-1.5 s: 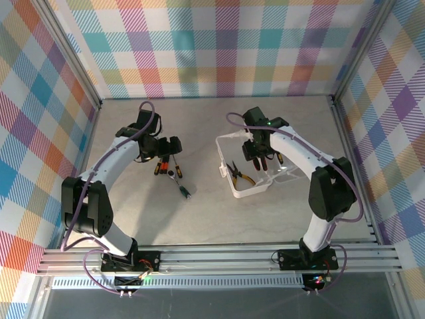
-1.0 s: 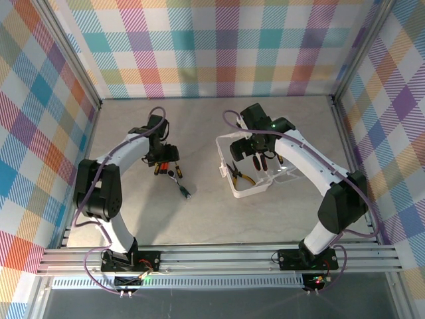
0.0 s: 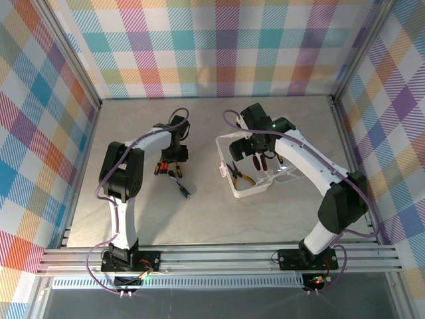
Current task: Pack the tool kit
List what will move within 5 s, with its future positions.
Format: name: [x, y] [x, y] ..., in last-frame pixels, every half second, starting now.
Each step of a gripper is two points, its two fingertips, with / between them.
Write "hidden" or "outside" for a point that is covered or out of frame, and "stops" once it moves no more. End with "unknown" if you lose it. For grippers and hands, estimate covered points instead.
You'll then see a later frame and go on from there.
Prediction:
yellow and black handled file: [176, 163] [186, 153] [195, 144] [209, 136] [220, 132] [220, 131] hidden [282, 142] [281, 145] stops
robot's left gripper: [174, 161]/[181, 161] [178, 161]/[178, 161] [186, 154]/[186, 154] [214, 136]/[214, 136] [222, 133]/[222, 133] [221, 132]/[222, 132] [169, 140]/[190, 134] [156, 153]/[178, 149] [156, 155]/[178, 151] [155, 155]/[178, 151] [156, 160]/[171, 158]
robot's right gripper: [237, 153]/[259, 143] [237, 153]/[259, 143] [234, 154]/[256, 145] [214, 148]/[233, 142] [212, 145]/[223, 144] [221, 143]/[222, 143] [272, 140]/[274, 140] [285, 150]/[287, 149] [283, 154]/[287, 153] [280, 154]/[290, 152] [259, 153]/[282, 145]

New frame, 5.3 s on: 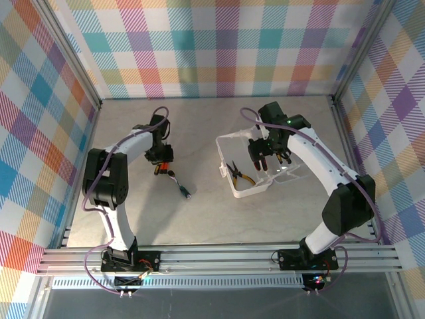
orange and black screwdriver: [167, 160] [167, 160] [167, 159] [170, 159] [172, 159] [175, 159] [183, 152] [208, 127] [224, 121] [227, 120] hidden
robot's left gripper: [162, 162]/[168, 161] [162, 159]/[168, 158] [164, 158]/[169, 158] [167, 159]/[174, 159] [170, 159]/[177, 160] [174, 159]/[176, 160] [181, 153]/[182, 153] [209, 124]/[209, 123] [226, 120]/[226, 119] [230, 123]/[230, 123] [203, 129]/[221, 125]
robot's right gripper: [256, 155]/[279, 147] [255, 154]/[278, 146] [255, 154]/[278, 146] [254, 154]/[277, 146] [254, 154]/[277, 146] [254, 154]/[277, 147] [249, 152]/[271, 145] [228, 142]/[244, 138] [220, 139]/[230, 138] [227, 133]/[228, 133] [252, 133]/[253, 132]

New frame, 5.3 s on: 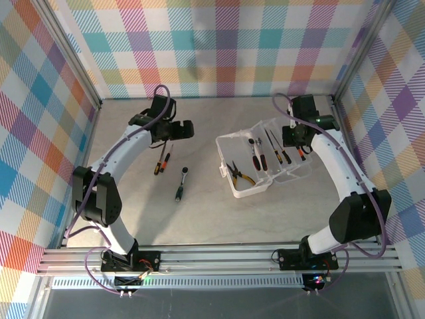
green handled ratchet wrench: [182, 185] [182, 185] [182, 185] [182, 185] [182, 185] [182, 185] [182, 184] [185, 181] [200, 163] [218, 146] [220, 142]
robot's left gripper: [167, 134]/[189, 131] [160, 141]/[183, 140] [161, 143]/[184, 142] [160, 149]/[182, 147] [177, 170]/[195, 170] [179, 173]/[192, 174] [182, 173]/[187, 173] [183, 173]/[187, 173] [201, 148]/[205, 148] [218, 130]/[221, 129] [219, 125]/[222, 124]
robot's right gripper: [291, 138]/[292, 138] [296, 151]/[298, 151] [294, 153]/[303, 151] [279, 144]/[304, 137] [260, 146]/[284, 137] [258, 147]/[281, 138] [257, 148]/[280, 139] [256, 148]/[279, 140] [244, 144]/[267, 137] [217, 147]/[234, 142] [214, 145]/[221, 144]

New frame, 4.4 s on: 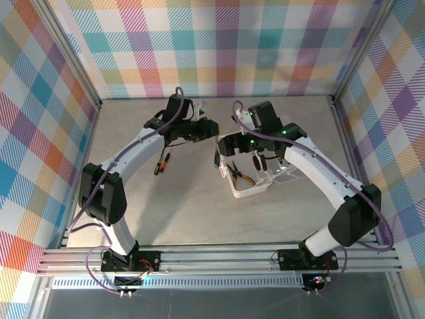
green handled ratchet wrench: [217, 147] [220, 143] [222, 140] [233, 143] [260, 151] [256, 152] [254, 153] [256, 152] [258, 151] [259, 151] [254, 155]
red handled ratchet with silver head: [262, 154] [262, 154] [262, 154] [262, 154] [262, 154] [262, 154] [263, 154] [266, 154] [269, 154] stops
robot's left gripper: [216, 133]/[219, 131] [219, 126]/[222, 124] [218, 124]/[221, 123] [188, 125]/[204, 119] [158, 141]/[181, 136] [156, 149]/[179, 145] [157, 149]/[179, 146] [158, 150]/[180, 146] stops
robot's right gripper: [221, 147]/[238, 142] [214, 146]/[222, 144] [218, 143]/[220, 143] [231, 146]/[233, 145] [256, 147]/[258, 146] [253, 152]/[255, 151] [250, 151]/[252, 150] [252, 151]/[254, 150] [257, 150]/[260, 149] [258, 150]/[261, 150] [251, 156]/[253, 155]

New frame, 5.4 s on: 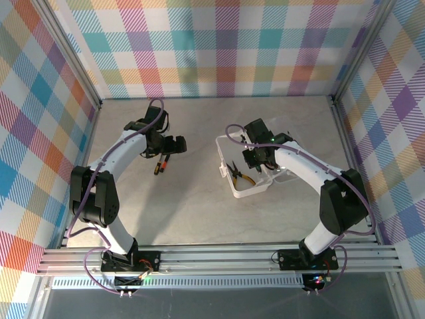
yellow and black handled file: [161, 159] [161, 159] [161, 159] [161, 159] [161, 159] [161, 159] [159, 158] [157, 158] [155, 158] [152, 145] [195, 136]
robot's left gripper: [159, 153]/[181, 149] [159, 153]/[181, 149] [159, 153]/[181, 149] [159, 154]/[181, 151] [153, 160]/[170, 158] [149, 159]/[158, 158] [155, 161]/[162, 160] [157, 162]/[159, 162] [156, 162]/[156, 162] [153, 146]/[153, 146] [193, 138]/[193, 138]
robot's right gripper: [252, 158]/[254, 157] [256, 158]/[258, 157] [255, 159]/[258, 158] [252, 156]/[262, 152] [239, 156]/[261, 146] [236, 158]/[257, 148] [235, 159]/[256, 150] [234, 157]/[255, 147] [234, 158]/[255, 148] [233, 158]/[253, 148] [215, 153]/[232, 146]

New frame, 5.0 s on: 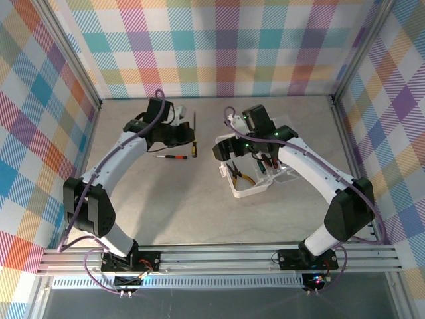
yellow and black handled file: [195, 136] [216, 133] [224, 128] [267, 138] [277, 143] [277, 145] [278, 148] stops
robot's left gripper: [194, 138]/[194, 138] [217, 137]/[217, 137] [215, 135]/[216, 134] [155, 138]/[177, 132] [152, 146]/[175, 141] [153, 147]/[175, 142] [153, 147]/[175, 142] [155, 158]/[176, 153] [162, 165]/[180, 158] [162, 164]/[178, 159] [162, 164]/[176, 160]
robot's right gripper: [215, 153]/[231, 146] [209, 147]/[219, 144] [218, 144]/[219, 144] [273, 142]/[275, 142] [284, 153]/[285, 153] [282, 154]/[286, 153] [279, 154]/[287, 152] [265, 149]/[288, 143] [259, 149]/[282, 143] [257, 150]/[280, 144] [256, 151]/[278, 144]

